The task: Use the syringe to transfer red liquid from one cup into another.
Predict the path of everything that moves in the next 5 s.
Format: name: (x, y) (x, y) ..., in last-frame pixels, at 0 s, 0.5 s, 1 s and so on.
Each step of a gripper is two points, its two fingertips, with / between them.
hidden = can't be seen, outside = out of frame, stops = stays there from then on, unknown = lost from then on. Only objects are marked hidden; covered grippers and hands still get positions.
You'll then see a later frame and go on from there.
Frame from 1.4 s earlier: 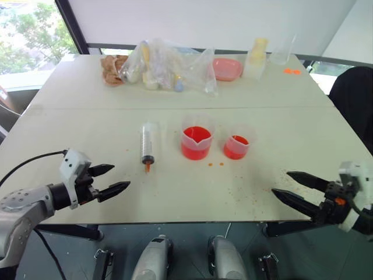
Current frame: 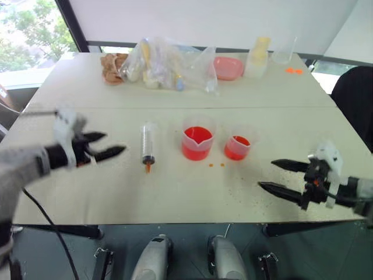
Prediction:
clear syringe with orange tip: (148, 146) (148, 146) (148, 146) (152, 135) (192, 87) (212, 99) (213, 109) (212, 108) (211, 108) (211, 105) (208, 78)
left gripper: (126, 148)/(107, 134) (148, 131)/(132, 118) (158, 135)/(144, 126) (164, 123)/(151, 117) (207, 76)/(192, 68) (229, 93)/(214, 79) (229, 108)/(215, 92) (228, 105)/(213, 91) (226, 107)/(211, 93) (223, 105)/(208, 92) (221, 76)/(203, 66)
right gripper: (258, 183)/(271, 162) (240, 156)/(251, 122) (231, 153)/(243, 117) (239, 150)/(253, 116) (268, 85)/(298, 54) (255, 63)/(287, 29) (231, 85)/(251, 53) (229, 82)/(235, 67) (227, 82)/(226, 72) (233, 80)/(235, 70) (274, 81)/(298, 65)

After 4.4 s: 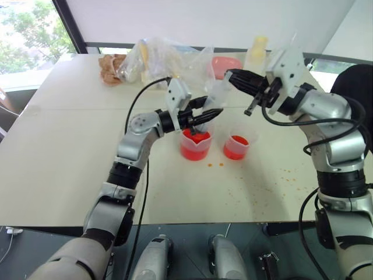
clear syringe with orange tip: (211, 108) (209, 82) (232, 74) (261, 90) (259, 102) (260, 109) (261, 114) (264, 110) (276, 76) (227, 102) (169, 137)
left gripper: (223, 109)/(209, 96) (221, 80)/(204, 70) (247, 72)/(228, 63) (278, 90)/(259, 78) (275, 106)/(258, 91) (276, 111)/(260, 96) (279, 113)/(262, 98) (282, 107)/(265, 93) (298, 67)/(273, 56) (243, 90)/(223, 80) (178, 122)/(163, 115)
right gripper: (228, 79)/(227, 71) (269, 81)/(290, 66) (300, 71)/(338, 47) (298, 60)/(338, 31) (280, 71)/(311, 41) (280, 82)/(293, 64) (280, 90)/(280, 80) (281, 85)/(283, 74) (296, 88)/(320, 72) (260, 121)/(276, 99) (215, 158)/(220, 129)

